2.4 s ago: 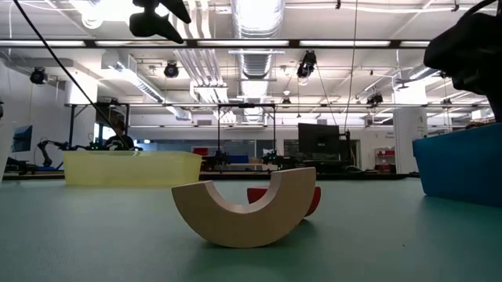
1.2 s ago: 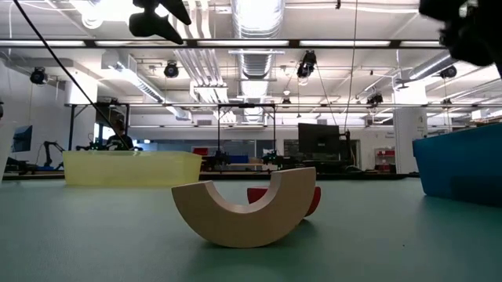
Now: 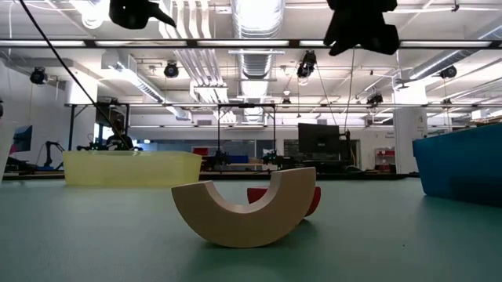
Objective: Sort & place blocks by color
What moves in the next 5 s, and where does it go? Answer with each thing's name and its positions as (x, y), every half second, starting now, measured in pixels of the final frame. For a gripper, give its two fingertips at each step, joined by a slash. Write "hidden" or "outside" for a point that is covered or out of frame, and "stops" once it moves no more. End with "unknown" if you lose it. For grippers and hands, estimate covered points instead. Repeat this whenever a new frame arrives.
red half-round block: (284, 203) (284, 203) (284, 203) (284, 203) (284, 203) (284, 203) (284, 203) (281, 204) (273, 204) (246, 166) (143, 63)
robot's left gripper: (173, 23)/outside outside (120, 15)/outside (242, 108)/(264, 70) (263, 112)/(285, 84) (267, 139)/(294, 111) (262, 177)/(291, 160) (263, 197)/(293, 187) (262, 199)/(281, 195) (242, 178)/(258, 171) (163, 73)/(169, 52)
robot's right gripper: (320, 43)/(325, 51) (335, 31)/(337, 38) (337, 41)/(338, 47) (337, 41)/(338, 47) (336, 43)/(338, 49) (336, 44)/(338, 50) (337, 47)/(339, 53) (336, 48)/(338, 54) (334, 62)/(336, 67) stops

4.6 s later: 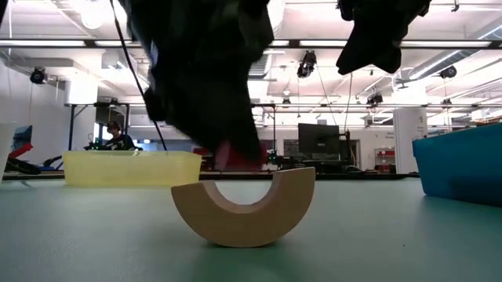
red half-round block: (240, 156) (119, 40) (23, 1) hidden hidden hidden hidden hidden hidden hidden hidden
robot's left gripper: (235, 158)/(250, 149) (131, 52)/(135, 28) outside outside outside outside outside outside outside outside (85, 35)/outside
robot's right gripper: (333, 65)/(335, 70) (332, 64)/(334, 69) (327, 61)/(331, 66) (324, 59)/(328, 65) (323, 59)/(327, 65) (323, 60)/(327, 66) (323, 60)/(327, 66) (323, 59)/(328, 65) (314, 12)/(318, 22) outside outside

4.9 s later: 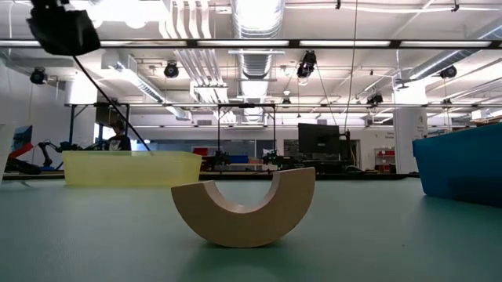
natural wooden arch block: (244, 208) (244, 208) (244, 208) (244, 208) (244, 209) (241, 174) (235, 85) hidden hidden hidden hidden
robot's left gripper: (73, 49)/(50, 9) outside outside outside outside outside outside outside outside outside outside
robot's right gripper: outside outside (270, 34)/(277, 72) (273, 165)/(277, 166) (272, 198)/(275, 187) (269, 195)/(271, 190) (262, 100)/(268, 113) outside outside outside outside

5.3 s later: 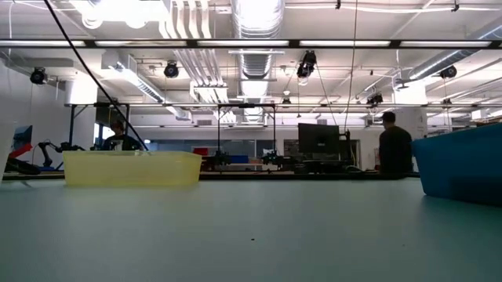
robot's left gripper: outside outside outside outside outside outside outside (146, 70)/(152, 65) (155, 131)/(155, 130) (153, 156)/(154, 156) (158, 156)/(159, 156)

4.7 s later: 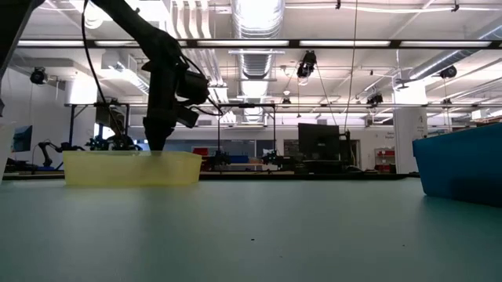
robot's left gripper: (155, 156)/(155, 156) (158, 156)/(159, 156) (159, 152)/(161, 152) (159, 142)/(161, 142) (183, 30)/(182, 9) (136, 0)/outside (102, 27)/(102, 27) (112, 51)/(112, 51) (114, 60)/(114, 60) (115, 68)/(115, 68) (115, 69)/(115, 69)
robot's right gripper: outside outside outside outside outside (260, 8)/(265, 22) (303, 27)/(307, 39) (356, 30)/(357, 41) (381, 23)/(377, 34) (375, 105)/(376, 111) (376, 109)/(377, 116)

